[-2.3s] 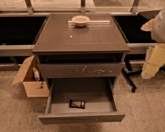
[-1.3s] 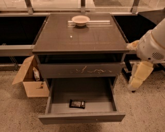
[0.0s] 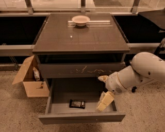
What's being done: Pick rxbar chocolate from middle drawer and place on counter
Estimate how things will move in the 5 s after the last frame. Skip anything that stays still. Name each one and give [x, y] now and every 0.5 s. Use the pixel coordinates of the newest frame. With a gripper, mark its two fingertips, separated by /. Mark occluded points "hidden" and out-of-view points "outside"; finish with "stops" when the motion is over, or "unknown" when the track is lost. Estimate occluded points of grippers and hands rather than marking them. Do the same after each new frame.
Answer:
robot gripper with yellow fingers: [98, 78]/[97, 111] [97, 81]/[97, 112] [96, 84]/[97, 112] [95, 87]/[96, 113] [92, 86]/[94, 110] [91, 86]/[92, 110] [89, 84]/[90, 108] [87, 84]/[87, 107] [84, 85]/[82, 107] [81, 87]/[79, 109] [80, 89]/[77, 111]

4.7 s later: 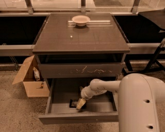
black rxbar chocolate bar: [77, 104] [77, 104] [77, 103] [77, 102] [78, 102] [80, 98] [82, 95] [85, 92] [85, 94] [85, 92] [84, 89]
robot gripper with yellow fingers: [80, 87]/[78, 109] [79, 90]/[76, 111] [77, 94]/[75, 109] [76, 96]/[75, 106] [77, 97]/[75, 105] [78, 94]/[77, 102] [79, 91]/[79, 99] [82, 88]/[83, 96] [82, 89]/[83, 98] [81, 87]/[83, 96] [81, 84]/[82, 94]

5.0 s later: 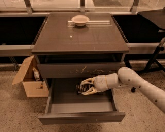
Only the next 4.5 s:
black rxbar chocolate bar: [84, 89] [83, 84] [83, 83] [89, 68] [96, 54] [98, 49] [98, 46] [98, 35] [97, 26] [98, 20]
robot gripper with yellow fingers: [81, 84]/[82, 94] [80, 79]/[82, 90] [80, 78]/[82, 88] [86, 63]/[88, 74] [93, 48]/[94, 60] [95, 43]/[95, 55] [95, 40]/[95, 52] [95, 30]/[95, 41] [95, 20]/[94, 31] [95, 15]/[95, 25]

